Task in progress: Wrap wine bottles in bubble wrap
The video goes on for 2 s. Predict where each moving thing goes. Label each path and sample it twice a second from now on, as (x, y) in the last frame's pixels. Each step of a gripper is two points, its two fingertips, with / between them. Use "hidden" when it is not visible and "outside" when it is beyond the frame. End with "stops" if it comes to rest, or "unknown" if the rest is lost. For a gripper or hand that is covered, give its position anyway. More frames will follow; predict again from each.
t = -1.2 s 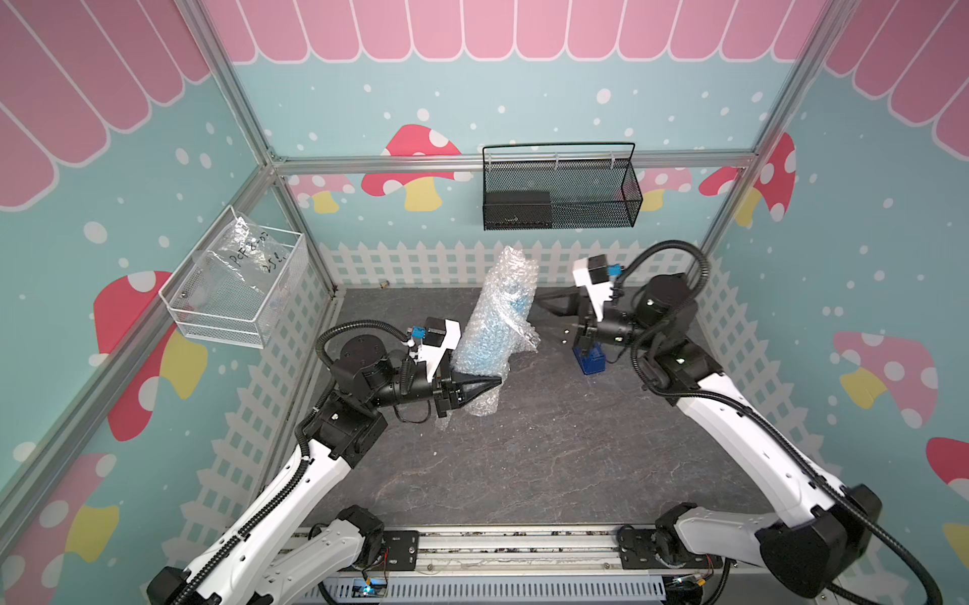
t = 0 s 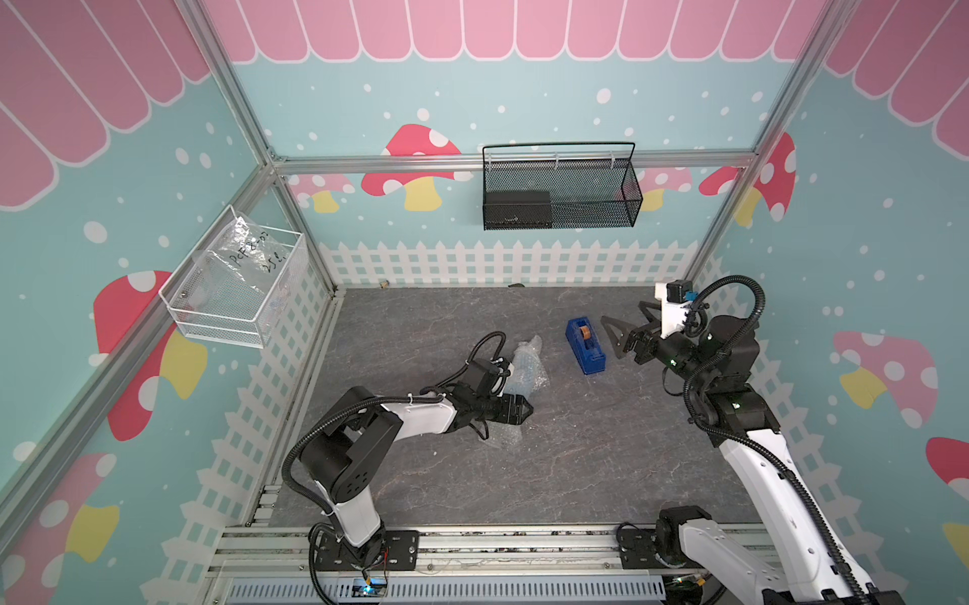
robot's left gripper: (507, 406)/(532, 410) (430, 345)/(469, 347) (342, 393)/(382, 379) (370, 360)/(408, 356) (371, 360)/(408, 356)
robot's right gripper: (603, 317)/(637, 305) (606, 331)/(643, 324) (623, 377)/(663, 379) (625, 368)/(664, 369) (624, 366)/(663, 365)

